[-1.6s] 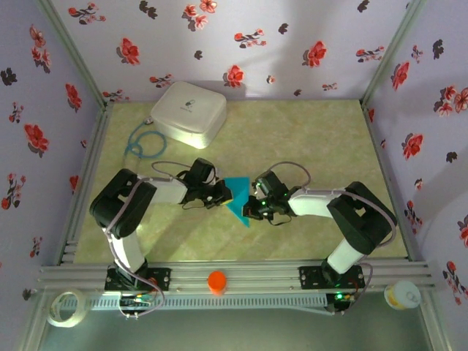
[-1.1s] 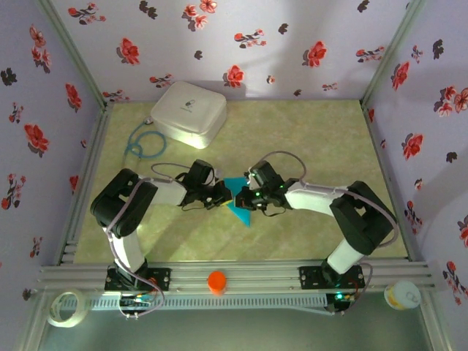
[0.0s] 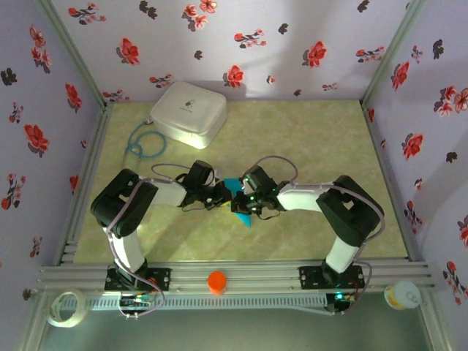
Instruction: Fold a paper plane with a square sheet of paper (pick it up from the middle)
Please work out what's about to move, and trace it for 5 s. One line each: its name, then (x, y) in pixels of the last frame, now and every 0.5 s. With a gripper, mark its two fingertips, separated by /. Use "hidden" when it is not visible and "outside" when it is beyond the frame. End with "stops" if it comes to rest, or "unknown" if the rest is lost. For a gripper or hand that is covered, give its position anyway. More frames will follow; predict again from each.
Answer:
robot's left gripper: (233, 200)/(233, 200) (233, 199)/(233, 199) (233, 199)/(233, 199) (229, 199)/(229, 199) (225, 199)/(225, 199) (225, 199)/(225, 199) (216, 193)/(222, 189) (212, 195)/(219, 190) (213, 198)/(221, 192) (217, 194)/(224, 189) (219, 185)/(221, 183)
robot's right gripper: (232, 210)/(232, 210) (238, 218)/(239, 218) (251, 229)/(252, 229) (255, 206)/(262, 207) (255, 203)/(263, 205) (239, 201)/(246, 203) (241, 201)/(245, 202) (242, 200)/(243, 200) stops

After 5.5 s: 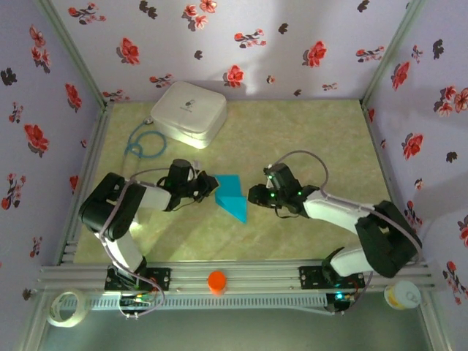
robot's right gripper: (250, 196)/(256, 198) (239, 213)/(247, 208) (236, 213)/(243, 206) (238, 212)/(243, 206) (238, 210)/(242, 207) (238, 210)/(243, 206) (239, 209)/(243, 206) stops

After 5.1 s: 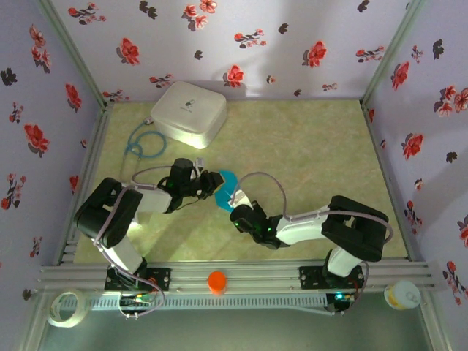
robot's left gripper: (224, 183)/(225, 181) (216, 181)/(222, 175) (218, 181)/(219, 179) (225, 182)/(225, 182) (236, 186)/(236, 186) (231, 189)/(231, 188) (228, 194)/(228, 194) (228, 195)/(228, 194) (227, 195)/(227, 194) (227, 195)/(227, 195) (227, 191)/(227, 191)

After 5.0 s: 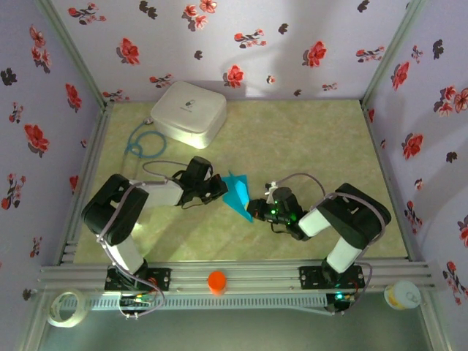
robot's left gripper: (228, 191)/(228, 191) (241, 186)/(241, 186) (242, 189)/(242, 188) stops
robot's right gripper: (247, 206)/(247, 206) (247, 205)/(247, 205) (247, 205)/(247, 205) (247, 205)/(247, 205) (247, 205)/(247, 205) (247, 205)/(248, 205) (247, 205)/(248, 205) (247, 205)/(249, 207) (248, 208)/(250, 210) (249, 211)/(250, 211) (252, 215)/(252, 215)

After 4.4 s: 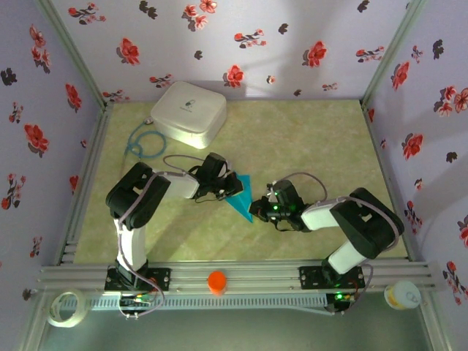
robot's right gripper: (249, 211)/(250, 211) (252, 215)/(252, 215) (253, 217)/(254, 218) (253, 218)/(255, 219) (245, 203)/(245, 203) (244, 209)/(245, 209) (247, 214)/(248, 215) (250, 221)/(250, 221) (254, 227)/(254, 227) (246, 205)/(246, 205) (237, 200)/(238, 201)

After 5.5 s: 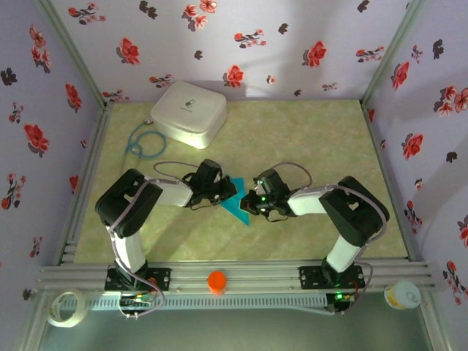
robot's left gripper: (236, 192)/(236, 192) (239, 198)/(239, 198) (240, 199)/(240, 199) (239, 194)/(239, 194) (239, 195)/(239, 195) (228, 183)/(228, 183) (219, 177)/(220, 177) (236, 182)/(236, 182) (227, 180)/(227, 180) (227, 169)/(227, 169) (238, 193)/(238, 193)

